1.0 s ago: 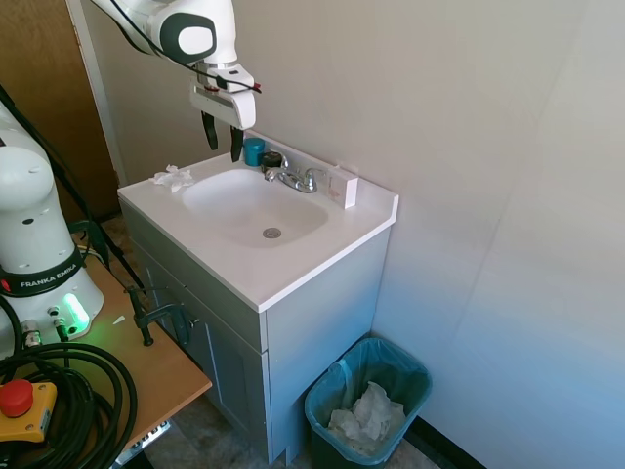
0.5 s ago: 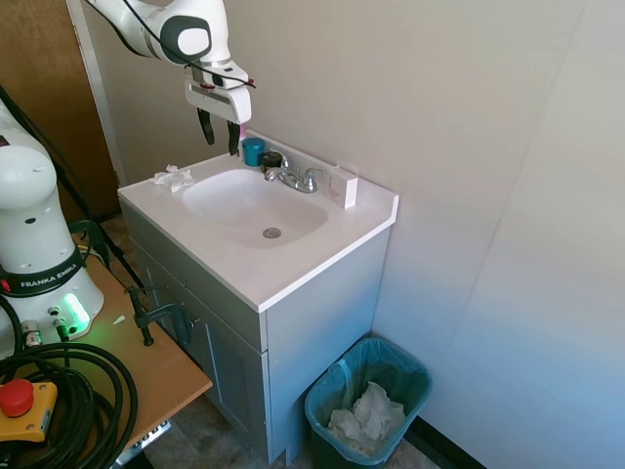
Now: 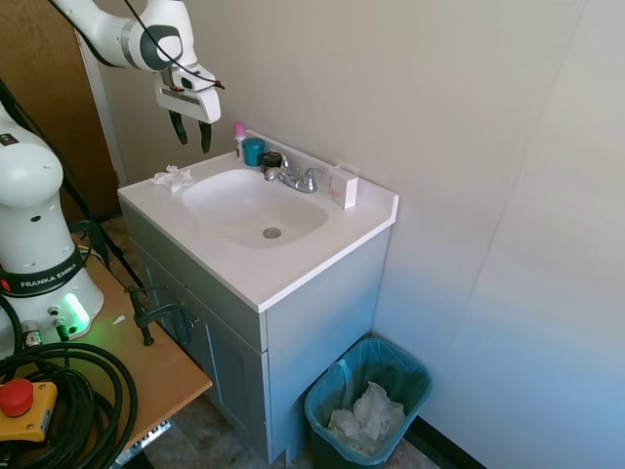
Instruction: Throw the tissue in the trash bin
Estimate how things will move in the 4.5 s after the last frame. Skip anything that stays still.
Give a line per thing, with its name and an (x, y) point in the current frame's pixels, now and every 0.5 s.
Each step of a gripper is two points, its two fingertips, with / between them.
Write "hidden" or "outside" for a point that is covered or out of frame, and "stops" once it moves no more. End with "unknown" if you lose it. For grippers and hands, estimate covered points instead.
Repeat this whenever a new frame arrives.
crumpled white tissue: (174, 178) (174, 178) (170, 179) (169, 179) (185, 159) (214, 124) (242, 89) (306, 125) (383, 187) (400, 218)
robot gripper: (185, 144)/(206, 152) (164, 173)/(185, 181) (163, 182)/(182, 189) (165, 184)/(178, 190) (181, 164)/(188, 169) (210, 126)/(213, 132) (239, 89)/(238, 96) (300, 125)/(298, 133) (371, 187)/(371, 197) (389, 216)/(390, 227)

